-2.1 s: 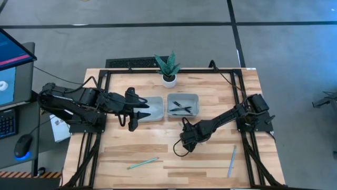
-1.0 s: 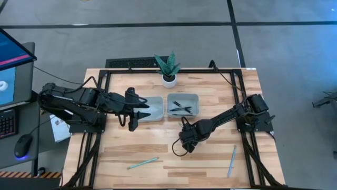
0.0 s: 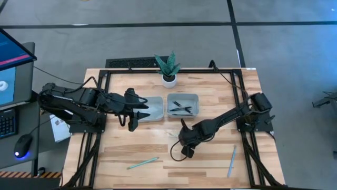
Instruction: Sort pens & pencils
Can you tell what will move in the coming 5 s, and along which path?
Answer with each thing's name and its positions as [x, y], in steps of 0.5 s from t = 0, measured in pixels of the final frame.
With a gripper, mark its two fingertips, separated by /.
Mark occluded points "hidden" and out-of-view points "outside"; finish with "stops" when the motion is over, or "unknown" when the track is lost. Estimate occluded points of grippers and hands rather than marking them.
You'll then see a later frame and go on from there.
teal pencil: hidden hidden [165, 110] [156, 103] [149, 104] [150, 111] stops
robot's left gripper: [149, 108]/[150, 115] [149, 107]/[150, 114] [151, 110]/[151, 117] [147, 106]/[147, 114] [144, 103]/[144, 111] stops
robot's right gripper: [188, 145]/[188, 144] [172, 136]/[172, 135] [162, 116]/[163, 115] [160, 105]/[160, 104] [153, 108]/[153, 107] [156, 111]/[156, 109] [155, 110]/[155, 108] [155, 112]/[156, 108] [160, 102]/[162, 96] [180, 98]/[184, 90] [197, 110]/[204, 105]

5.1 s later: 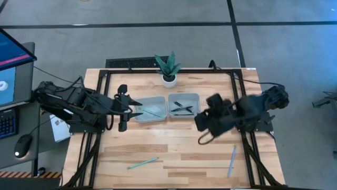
robot's left gripper: [142, 105]/[143, 113] [145, 106]/[145, 114] [147, 106]/[147, 114] [150, 104]/[151, 112] [152, 103]/[153, 111] [160, 107]/[161, 114] [163, 104]/[165, 112] stops
robot's right gripper: [197, 114]/[205, 109] [211, 139]/[220, 139] [212, 151]/[221, 151] [221, 154]/[229, 153] [223, 162]/[231, 160] [221, 166]/[228, 163] [227, 166]/[235, 165] [226, 168]/[234, 167] [223, 168]/[230, 166] stops

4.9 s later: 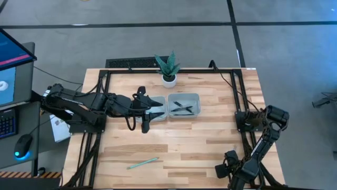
blue pencil: [232, 161] [232, 161] [229, 161] [227, 160] [224, 160] [222, 159] [216, 157] [204, 152] [191, 134] [178, 113] [170, 107]
robot's left gripper: [163, 105]/[164, 113] [163, 105]/[164, 113] [163, 105]/[164, 113] [163, 105]/[164, 113] [163, 105]/[164, 113] [163, 105]/[164, 113] [163, 105]/[164, 113] [163, 105]/[164, 113] [163, 106]/[164, 113] [149, 97]/[150, 104] [137, 90]/[139, 97]
robot's right gripper: [222, 168]/[229, 166] [222, 168]/[227, 166] [223, 168]/[227, 167] [223, 168]/[226, 167] [224, 168]/[225, 168] [224, 168]/[225, 167] [219, 167]/[221, 166] [207, 161]/[209, 160] [195, 147]/[197, 146] [184, 120]/[185, 119] [171, 117]/[171, 115]

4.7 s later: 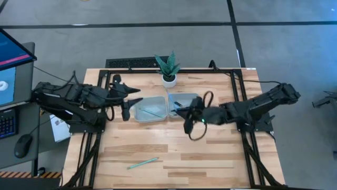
blue pencil: [173, 104] [169, 109] [164, 114] [162, 116] [163, 115] [164, 115] [165, 116] [165, 116] [165, 117] [165, 120] [166, 120]
robot's left gripper: [141, 91]/[143, 98] [137, 93]/[138, 101] [140, 107]/[140, 113] [142, 109]/[141, 116] [148, 107]/[147, 114] [146, 105]/[145, 116] [151, 108]/[147, 118] [157, 104]/[153, 115] [161, 106]/[156, 116] stops
robot's right gripper: [176, 112]/[177, 110] [170, 120]/[170, 119] [169, 124]/[169, 123] [173, 125]/[173, 124] [173, 125]/[174, 124] [173, 124]/[173, 123] [173, 125]/[173, 124] [174, 124]/[174, 123] [172, 125]/[172, 124] [171, 128]/[171, 127] [171, 128]/[171, 127]

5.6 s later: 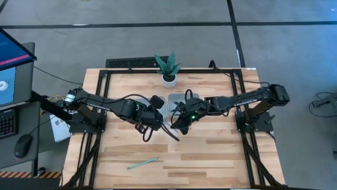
blue pencil: [167, 122] [167, 122] [165, 121] [163, 120] [155, 110] [150, 104] [149, 102] [149, 106] [150, 109] stops
robot's left gripper: [158, 112]/[157, 113] [157, 112]/[157, 113] [156, 112]/[156, 113] [155, 111]/[155, 112] [141, 105]/[141, 105] [140, 101]/[140, 102] [141, 101]/[141, 101] [140, 107]/[140, 107] [139, 107]/[139, 108] [141, 106]/[141, 107] [142, 106]/[141, 108]
robot's right gripper: [171, 128]/[171, 127] [171, 128]/[171, 127] [171, 127]/[171, 126] [170, 127]/[171, 125] [171, 129]/[173, 124] [175, 130]/[178, 125] [180, 131]/[183, 126] [181, 128]/[185, 123] [180, 126]/[183, 121] stops

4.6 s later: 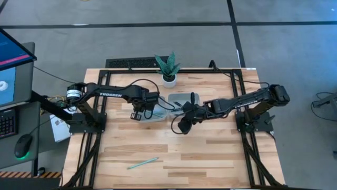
robot's left gripper: [141, 106]/[141, 108] [142, 105]/[141, 108] [138, 96]/[139, 99] [138, 108]/[138, 111] [136, 138]/[136, 146] [129, 157]/[131, 166] [130, 159]/[132, 168] stops
robot's right gripper: [178, 124]/[182, 119] [178, 124]/[182, 119] [178, 125]/[182, 120] [176, 124]/[180, 119] [177, 126]/[181, 121] [179, 129]/[182, 123] [179, 132]/[182, 126] stops

